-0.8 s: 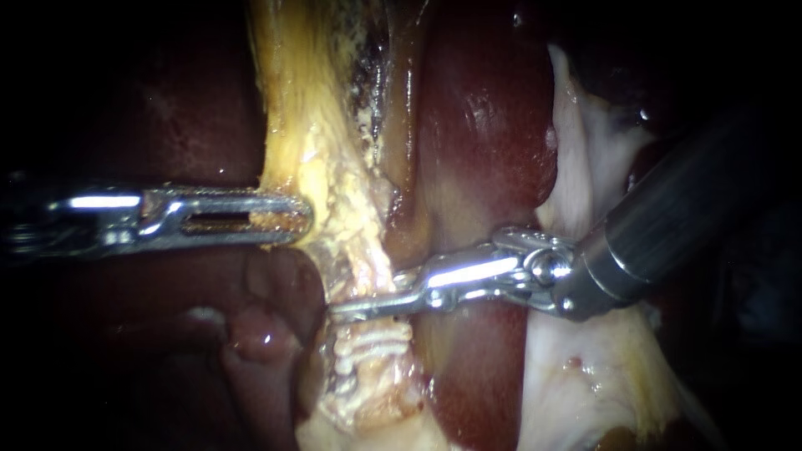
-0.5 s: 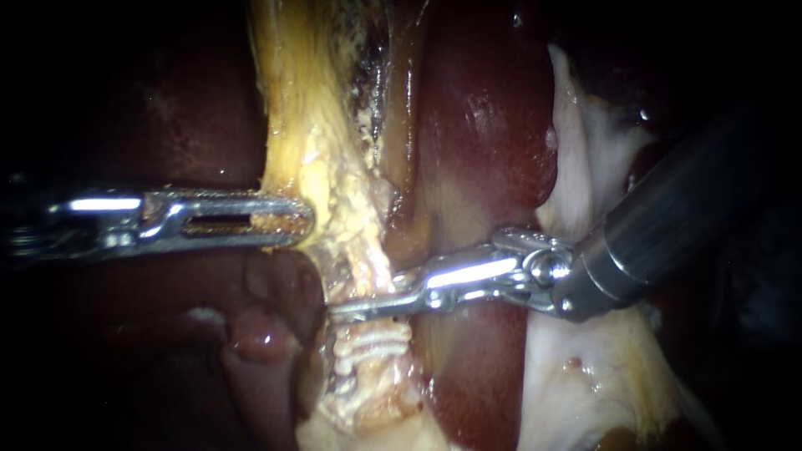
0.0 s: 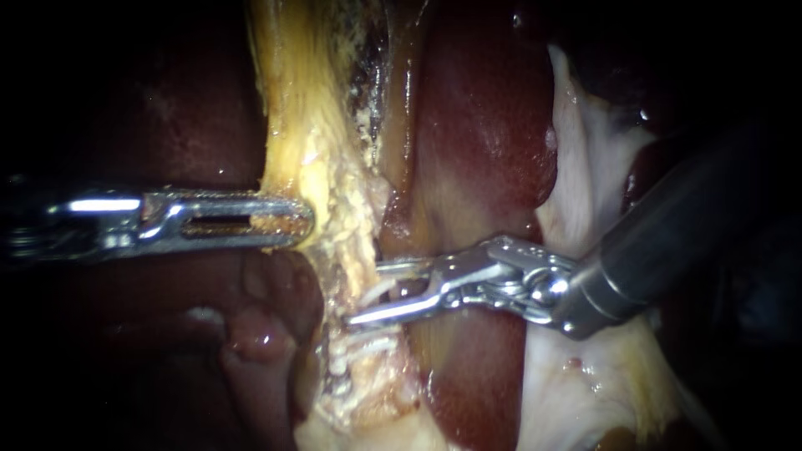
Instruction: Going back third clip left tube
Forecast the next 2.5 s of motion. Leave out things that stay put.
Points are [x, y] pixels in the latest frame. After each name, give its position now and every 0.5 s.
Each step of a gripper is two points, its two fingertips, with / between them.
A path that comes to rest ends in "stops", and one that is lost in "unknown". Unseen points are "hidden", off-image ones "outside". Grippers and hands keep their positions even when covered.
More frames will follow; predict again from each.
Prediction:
yellow gallbladder with tubes: [328, 172] [328, 172] [328, 172] [328, 172] [345, 172] [361, 173]
left gripper: [312, 218]/[309, 229] [311, 219]/[309, 230] [311, 219]/[308, 231] [312, 220]/[309, 232] [339, 218]/[336, 229] [366, 215]/[362, 227]
right gripper: [353, 271]/[348, 324] [375, 291]/[387, 355] [400, 284]/[418, 358] [448, 232]/[463, 315] [460, 218]/[474, 304] [461, 215]/[475, 302]

